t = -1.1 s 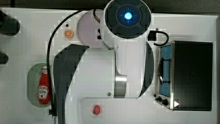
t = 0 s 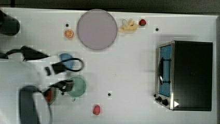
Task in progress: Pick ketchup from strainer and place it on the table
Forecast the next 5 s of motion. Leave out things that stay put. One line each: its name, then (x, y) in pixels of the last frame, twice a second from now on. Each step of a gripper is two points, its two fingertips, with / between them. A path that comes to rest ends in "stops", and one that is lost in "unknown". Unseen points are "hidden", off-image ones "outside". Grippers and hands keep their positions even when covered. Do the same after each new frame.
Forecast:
red ketchup bottle: (45, 86) (45, 86) (45, 86) (45, 86) (45, 86) (45, 85) (46, 82) (41, 73) (93, 57) hidden hidden
robot gripper: (73, 84)/(62, 88) (58, 83)/(47, 85) (45, 83)/(34, 84) (51, 87)/(39, 87) (52, 87)/(39, 87) (50, 87)/(40, 87) (50, 87)/(41, 87) (47, 81)/(36, 82) (100, 62)/(88, 63) (140, 70)/(130, 67) (135, 70)/(124, 67)

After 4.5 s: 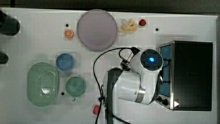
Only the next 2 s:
robot gripper: (140, 70)/(130, 67) (135, 70)/(125, 67) (131, 69)/(119, 68) (131, 67)/(118, 66) (137, 63)/(121, 62)

